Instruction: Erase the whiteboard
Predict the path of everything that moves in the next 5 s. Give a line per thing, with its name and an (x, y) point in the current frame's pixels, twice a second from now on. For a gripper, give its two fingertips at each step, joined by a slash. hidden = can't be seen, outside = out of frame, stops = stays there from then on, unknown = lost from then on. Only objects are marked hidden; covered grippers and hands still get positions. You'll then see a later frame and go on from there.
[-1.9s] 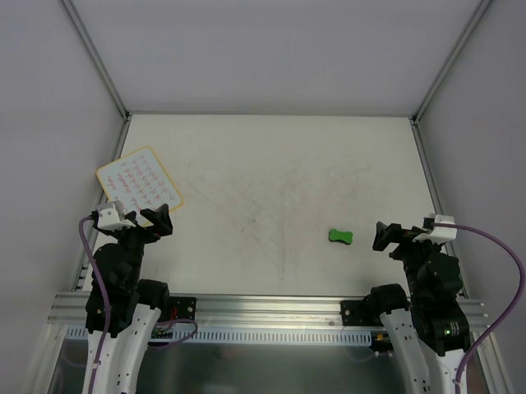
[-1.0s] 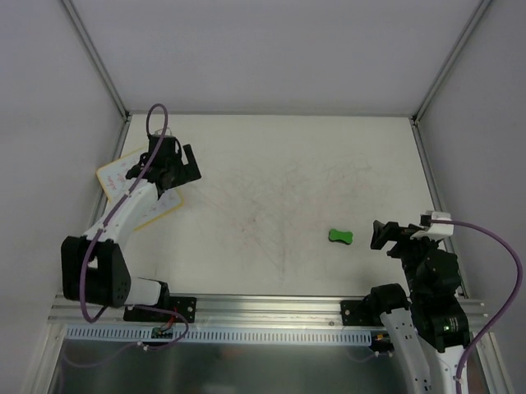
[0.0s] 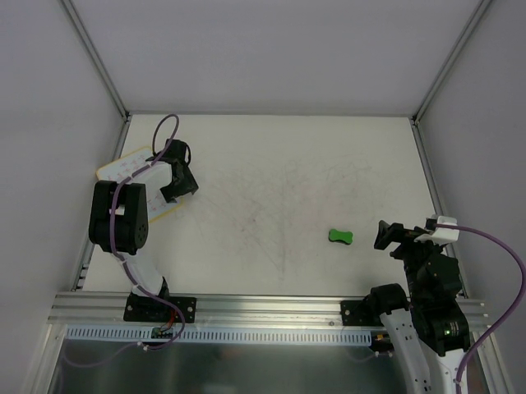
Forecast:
yellow-framed whiteboard: (139, 188) (155, 190) (200, 199) (232, 214) (256, 225) stops
robot's left gripper: (176, 199)/(191, 192) (188, 197)/(191, 195) (243, 217)/(244, 216) (293, 252)/(297, 252) (254, 208)/(282, 205) (179, 213)/(206, 204) (171, 223)/(199, 217) stops
robot's right gripper: (383, 221)/(416, 227) (385, 221)/(418, 227) (386, 221)/(419, 228) (387, 221)/(420, 228) (377, 217)/(409, 222) (342, 221)/(371, 228) (327, 228)/(354, 233) (328, 230)/(354, 235) (329, 231)/(352, 235) (331, 232)/(351, 236) (325, 236)/(345, 238)

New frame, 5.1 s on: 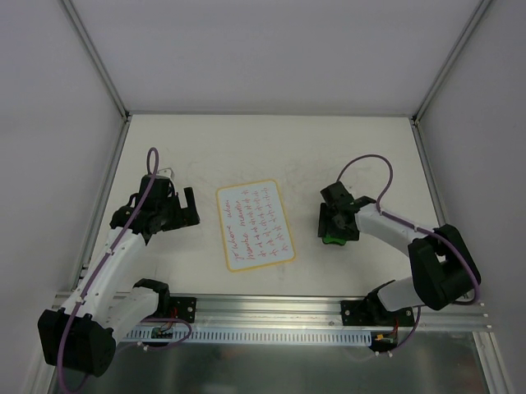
yellow-framed whiteboard: (256, 225) (256, 225) (256, 225) (256, 225) (256, 225) (256, 225) (256, 225) (259, 227) (270, 238) (270, 243) (271, 243)
robot's left gripper: (169, 223)/(198, 217) (169, 224)/(198, 218) (170, 224)/(199, 218) (170, 224)/(199, 218) (171, 225)/(200, 219) (187, 228)/(210, 221) (208, 197)/(220, 193) (218, 198)/(219, 198) (225, 220)/(226, 220) (218, 212)/(224, 211) (219, 215)/(223, 214)
robot's right gripper: (324, 236)/(344, 238) (321, 233)/(346, 236) (322, 233)/(345, 236) (323, 233)/(345, 236) (324, 233)/(344, 236) (319, 230)/(339, 231) (315, 233)/(334, 233) (315, 231)/(335, 231) (316, 233)/(335, 232) (313, 235)/(332, 234) (307, 237)/(326, 234)

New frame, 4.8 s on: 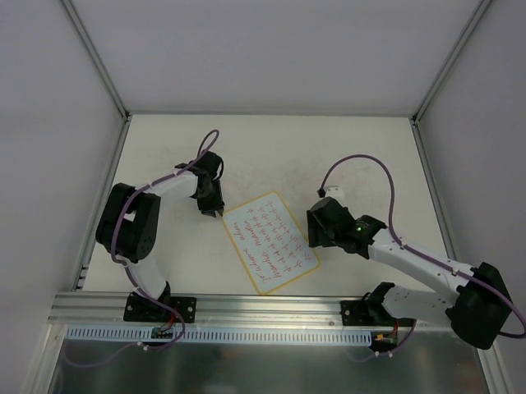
yellow-framed whiteboard: (270, 243) (273, 243) (274, 243) (279, 243) (282, 243) (282, 244) (300, 243) (308, 244) (303, 245) stops
green bone-shaped eraser: hidden hidden hidden hidden (268, 228) (266, 231) (289, 231) (299, 231) (294, 233) (292, 233) (307, 232)
robot's left gripper: (216, 215)/(222, 214) (219, 216)/(225, 215) (222, 216)/(226, 216) (227, 218)/(228, 218) (228, 229)/(229, 229) (227, 231)/(228, 231) (227, 234)/(228, 234) (223, 236)/(231, 234) (237, 227)/(247, 226) (247, 232)/(249, 232) (246, 233)/(246, 232)
robot's right gripper: (311, 237)/(330, 235) (304, 237)/(323, 233) (301, 238)/(320, 234) (294, 237)/(313, 233) (265, 227)/(283, 222) (257, 231)/(274, 227) (278, 227)/(296, 226) (291, 228)/(309, 227) (285, 230)/(302, 228) (282, 231)/(300, 229) (287, 229)/(305, 229)

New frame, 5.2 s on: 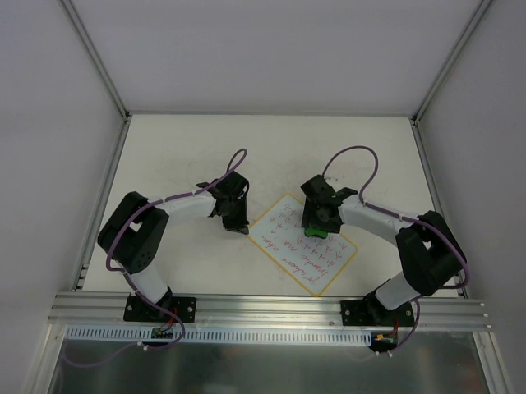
green bone-shaped eraser: (316, 231) (296, 227) (285, 223) (302, 218) (286, 213) (291, 206) (279, 205) (270, 207) (278, 214) (297, 221) (308, 232)
robot's right gripper: (307, 227)/(325, 230) (280, 223)/(298, 223) (279, 218)/(297, 219) (295, 213)/(313, 215) (268, 214)/(286, 214) (287, 201)/(304, 204) (264, 202)/(282, 203) (274, 203)/(291, 204) (258, 213)/(275, 212) (286, 217)/(303, 218) (305, 229)/(323, 232)

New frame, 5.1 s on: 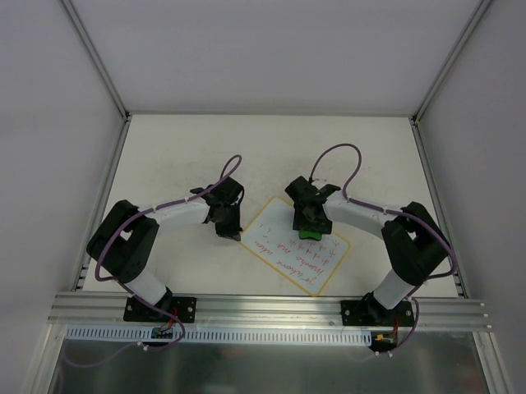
green bone-shaped eraser: (310, 234) (305, 238) (313, 244) (298, 245) (326, 248) (319, 252) (282, 256) (320, 258) (318, 260) (285, 261) (318, 258)
robot's right gripper: (302, 229)/(320, 232) (295, 230)/(312, 234) (319, 237)/(337, 243) (272, 241)/(290, 241) (324, 242)/(342, 250) (316, 246)/(334, 250) (265, 252)/(284, 251) (311, 251)/(330, 256) (309, 255)/(327, 258) (274, 258)/(293, 257) (310, 252)/(329, 256)

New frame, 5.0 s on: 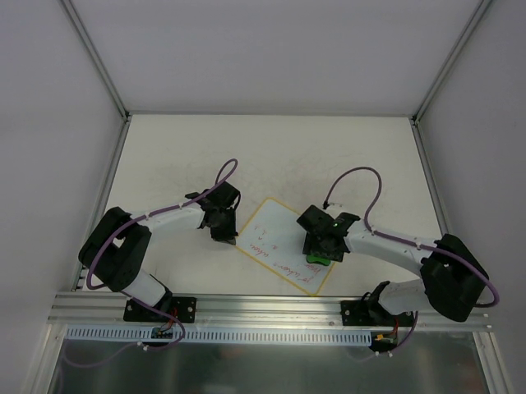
yellow-framed whiteboard: (289, 245) (288, 241) (285, 240) (281, 241) (281, 241) (281, 241) (268, 235) (263, 231) stops
green bone-shaped eraser: (318, 259) (317, 246) (298, 245) (293, 245) (293, 245) (293, 245) (284, 235) stops
robot's left gripper: (234, 242)/(235, 242) (234, 242)/(235, 242) (227, 241)/(234, 240) (217, 235)/(244, 231) (226, 239)/(252, 237) (249, 243)/(276, 244) (258, 240)/(284, 242) (265, 225)/(282, 233) (272, 228)/(281, 236) (276, 224)/(287, 235) (282, 229)/(285, 232)
robot's right gripper: (310, 252)/(329, 256) (320, 237)/(337, 244) (286, 242)/(304, 243) (285, 231)/(313, 233) (321, 230)/(346, 237) (324, 239)/(333, 242) (316, 224)/(320, 226) (311, 218)/(314, 219) stops

